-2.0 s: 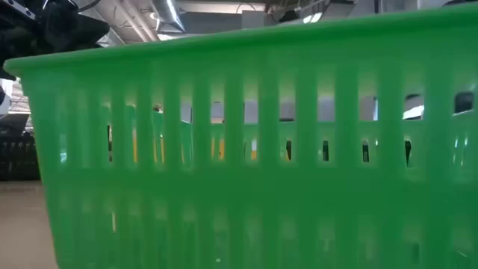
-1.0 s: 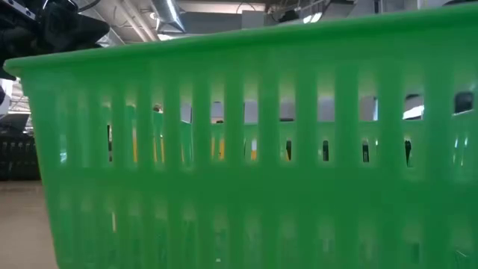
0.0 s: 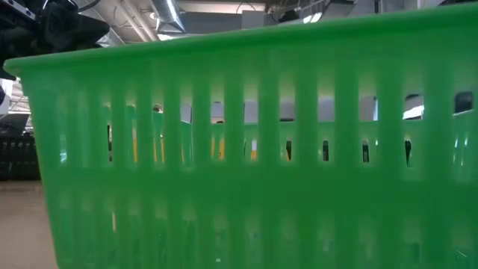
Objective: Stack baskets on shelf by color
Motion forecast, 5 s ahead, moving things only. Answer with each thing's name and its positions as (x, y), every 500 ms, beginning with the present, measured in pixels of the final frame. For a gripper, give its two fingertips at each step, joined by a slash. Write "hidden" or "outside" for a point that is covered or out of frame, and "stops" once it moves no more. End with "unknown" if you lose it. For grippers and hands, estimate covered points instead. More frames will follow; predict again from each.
black slotted basket: (348, 158) (348, 158) (348, 158) (348, 158) (348, 158) (348, 158) (348, 158) (344, 152) (321, 84) (267, 22) (226, 10)
robot's left gripper: (105, 24)/(105, 24) (105, 24)/(105, 24) (105, 24)/(105, 24) (114, 30)/(114, 30) (117, 32)/(117, 32) (112, 19)/(112, 19) (112, 16)/(112, 16) (121, 36)/(121, 36) (115, 37)/(115, 37) (119, 24)/(119, 24) (121, 24)/(121, 24)
robot's right gripper: (384, 39)/(384, 39) (374, 19)/(374, 19) (347, 38)/(347, 38) (338, 28)/(338, 28) (328, 79)/(330, 85) (322, 127)/(327, 131) (328, 159)/(331, 161) (329, 163)/(329, 163) (317, 107)/(317, 107) (274, 40)/(274, 40) (234, 18)/(234, 18)

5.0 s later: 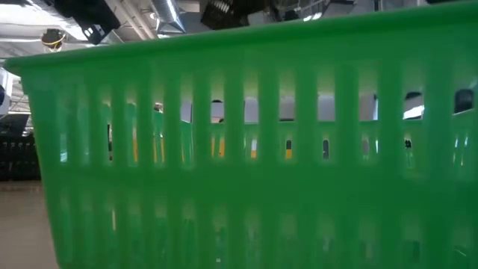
black slotted basket: (226, 10) hidden (205, 105) (206, 108) stops
robot's left gripper: (121, 24)/(121, 24) (121, 23)/(121, 23) (120, 23)/(120, 23) (120, 23)/(120, 23) (120, 23)/(120, 23) (128, 34)/(128, 34) (151, 48)/(152, 45) (172, 75)/(170, 78) (185, 76)/(185, 79) (185, 79)/(186, 82) (187, 90)/(189, 93)
robot's right gripper: (234, 18)/(234, 18) (215, 73)/(215, 73) (222, 105)/(222, 105) (221, 107)/(221, 107) (223, 113)/(223, 113) (222, 112)/(222, 112) (223, 112)/(223, 112) (218, 109)/(218, 109) stops

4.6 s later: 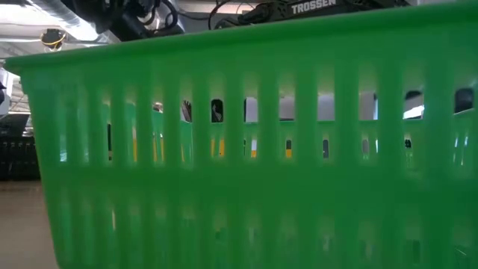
black slotted basket: (207, 112) (205, 112) (203, 112) (197, 111) (192, 110) (193, 110) (202, 115) (209, 126) (209, 127) hidden hidden
robot's left gripper: (184, 81)/(186, 84) (188, 91)/(189, 94) (187, 93)/(187, 93) (179, 103)/(179, 103) (177, 107)/(177, 107) (184, 104)/(184, 104) (193, 111)/(193, 111) (199, 121)/(199, 121) (202, 116)/(202, 118) (200, 104)/(201, 106) (172, 108)/(172, 108)
robot's right gripper: (217, 108)/(217, 108) (215, 108)/(215, 108) (212, 107)/(213, 108) (206, 103)/(212, 106) (214, 85)/(218, 87) (216, 40)/(220, 43) (212, 11)/(215, 15) (212, 8)/(215, 11) (212, 9)/(216, 12) (226, 11)/(228, 13) (248, 7)/(250, 9)

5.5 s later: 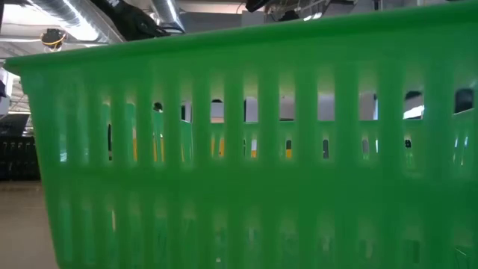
robot's left gripper: (184, 132)/(184, 133) (185, 127)/(186, 128) (178, 82)/(179, 82) (168, 43)/(167, 40) (147, 26)/(144, 22) (144, 27)/(141, 24) stops
robot's right gripper: (248, 7)/(250, 9) (249, 8)/(251, 10) (262, 8)/(260, 11) (268, 31)/(263, 34) (242, 65)/(238, 69) (209, 89)/(209, 93) (221, 121)/(220, 124) (244, 133)/(236, 130) (243, 136)/(235, 131) (244, 147)/(235, 142) (239, 157)/(230, 152)

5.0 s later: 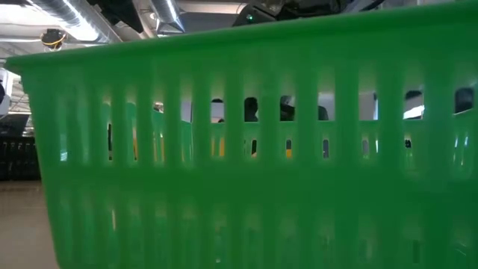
yellow basket: (190, 151) (185, 131) (181, 110) (177, 96) (172, 103) (169, 111) (169, 123) (169, 132) (169, 136) (169, 140) (169, 143)
robot's left gripper: (144, 29)/(142, 25) (144, 29)/(142, 25) (149, 16)/(147, 13) (147, 6)/(147, 3) stops
robot's right gripper: (239, 157)/(230, 152) (222, 139)/(222, 139) (185, 74)/(185, 74) (175, 92)/(175, 92) (169, 112)/(169, 112) (171, 121)/(171, 121) (170, 122)/(170, 120) (160, 111)/(161, 109) (145, 97)/(145, 95) (154, 127)/(155, 125) (166, 127)/(167, 125)

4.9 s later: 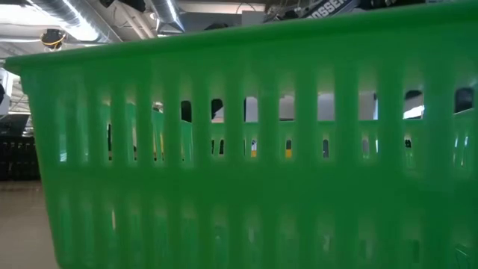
robot's left gripper: (147, 6)/(146, 3) (146, 7)/(146, 3) (151, 15)/(153, 13) (193, 52)/(195, 49) (168, 102)/(171, 101) (157, 128)/(160, 128) (159, 131)/(161, 132) (165, 127)/(167, 129) (168, 118)/(169, 119) (164, 138)/(165, 140) (175, 131)/(176, 133)
robot's right gripper: (165, 127)/(166, 125) (166, 98)/(167, 96) (192, 30)/(194, 30) outside outside outside stops

